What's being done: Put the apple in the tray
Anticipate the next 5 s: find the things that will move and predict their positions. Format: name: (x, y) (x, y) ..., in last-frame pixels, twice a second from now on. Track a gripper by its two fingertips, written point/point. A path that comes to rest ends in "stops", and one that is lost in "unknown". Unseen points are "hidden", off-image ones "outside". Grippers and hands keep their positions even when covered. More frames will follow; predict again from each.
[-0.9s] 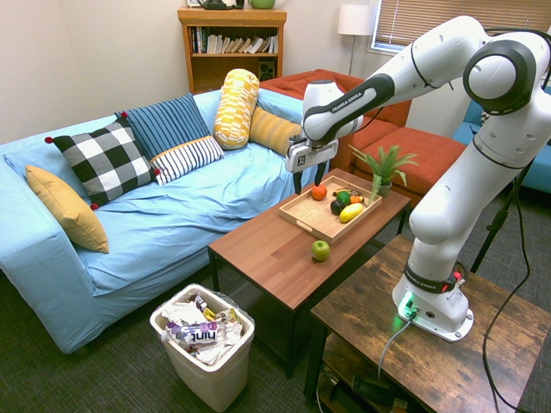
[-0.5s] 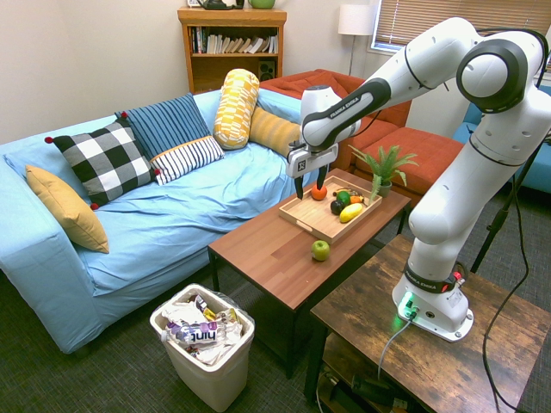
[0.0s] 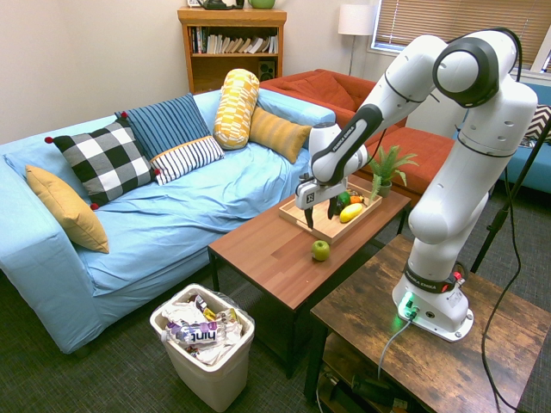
green apple: (320, 250) (320, 250) (320, 250) (320, 250) (320, 250) (315, 230) (312, 211) (312, 208) (312, 210) stops
robot gripper: (311, 228)/(330, 219) (312, 244)/(332, 235) (310, 254)/(330, 245) (308, 256)/(329, 247) (312, 257)/(330, 249) (306, 238)/(324, 230) (303, 217)/(321, 211) stops

